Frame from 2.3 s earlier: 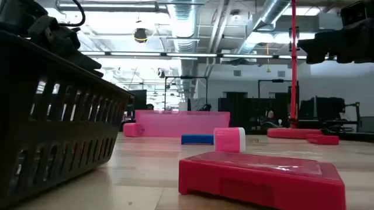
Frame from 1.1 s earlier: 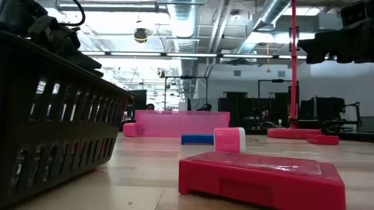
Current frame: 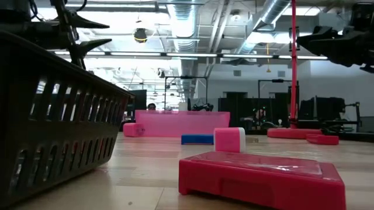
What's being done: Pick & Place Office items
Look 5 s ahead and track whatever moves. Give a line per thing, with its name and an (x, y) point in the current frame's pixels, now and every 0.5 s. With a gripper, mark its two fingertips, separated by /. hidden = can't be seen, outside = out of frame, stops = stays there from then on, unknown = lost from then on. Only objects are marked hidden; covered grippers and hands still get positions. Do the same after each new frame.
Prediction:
robot's left gripper: (113, 40)/(111, 31) (118, 56)/(118, 47) (120, 52)/(119, 42) (134, 15)/(132, 3) (120, 58)/(109, 51) (97, 100)/(65, 100) (104, 124)/(84, 126) (91, 137)/(71, 139) (92, 137)/(84, 138) (169, 61)/(172, 55) (169, 93)/(175, 89)
robot's right gripper: (308, 42)/(296, 39) (313, 0)/(298, 15) outside/(305, 11) outside outside outside outside outside outside outside outside

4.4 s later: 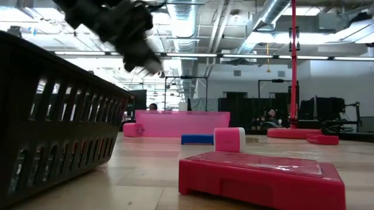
robot's left gripper: (163, 69)/(164, 63) (170, 84)/(175, 80) (161, 104)/(168, 102) (152, 114)/(159, 113) (156, 113)/(164, 111) (162, 105)/(171, 103) (144, 71)/(147, 69) (114, 95)/(125, 89) (115, 103)/(129, 101) (121, 121)/(138, 119) (122, 125)/(139, 123)

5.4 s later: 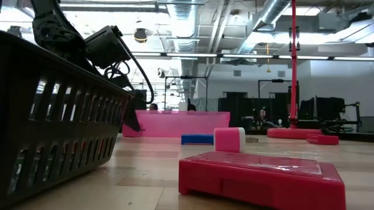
pink charger cube: (132, 130) (129, 130) (130, 126) (151, 81) (163, 85) (164, 104) (158, 113) hidden hidden hidden hidden
robot's left gripper: (123, 131)/(138, 130) (126, 132)/(138, 130) (128, 130)/(140, 125) (150, 80)/(160, 70) (161, 89)/(170, 84) (166, 108)/(176, 105) (156, 116)/(167, 113) (158, 113)/(170, 110) (164, 86)/(175, 81) (135, 68)/(134, 58) (102, 62)/(77, 20)

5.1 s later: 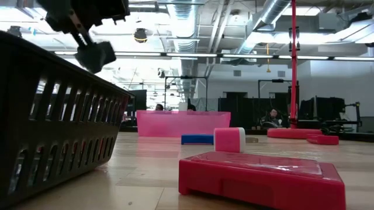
small red box: hidden hidden hidden hidden (120, 128) (124, 129) (127, 130) (143, 120) (170, 102) (199, 74) (194, 89)
robot's left gripper: (96, 71)/(66, 25) (85, 102)/(45, 49) (83, 111)/(45, 62) (73, 124)/(34, 80) (103, 126)/(83, 93) (119, 135)/(115, 113) (128, 133)/(126, 117) (127, 131)/(125, 124) (166, 103)/(168, 95) (195, 75)/(198, 69) (182, 77)/(186, 73)

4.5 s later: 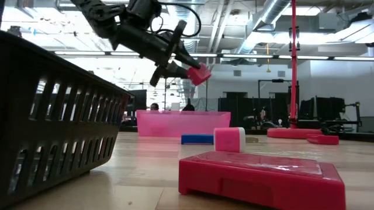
small red box: (199, 74) (194, 89) (189, 102) (183, 106) (178, 109) hidden hidden hidden hidden hidden hidden
robot's left gripper: (195, 75)/(198, 69) (182, 77)/(186, 73) (184, 102)/(189, 100) (174, 107)/(180, 106) (175, 108)/(181, 106) (177, 107)/(184, 105) (179, 106)/(188, 103) (204, 50)/(207, 38) (143, 60)/(146, 47) (141, 22)/(144, 10) (127, 25)/(128, 15)
robot's right gripper: outside outside outside outside outside outside outside outside outside outside/(308, 3) (240, 56)/(239, 77)

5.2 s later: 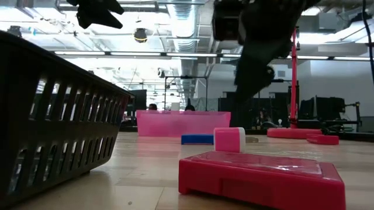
pink and white charger cube: (230, 140) (217, 117) (204, 94) (192, 71) (198, 89) (202, 100) hidden hidden hidden hidden hidden
robot's left gripper: (122, 27)/(123, 15) (119, 30)/(119, 17) (119, 30)/(119, 17) (107, 45)/(109, 37) (104, 69)/(110, 58) (109, 69)/(115, 56) (110, 68)/(116, 55) (110, 68)/(117, 56) (112, 66)/(118, 53) (112, 65)/(117, 51) (115, 60)/(120, 45)
robot's right gripper: (236, 84)/(235, 102) (234, 142)/(232, 148) (229, 144)/(230, 146) (188, 71)/(195, 79) (200, 70)/(207, 76) (197, 106)/(204, 109) (196, 106)/(203, 108) (213, 60)/(217, 66) (299, 56)/(308, 64) outside outside

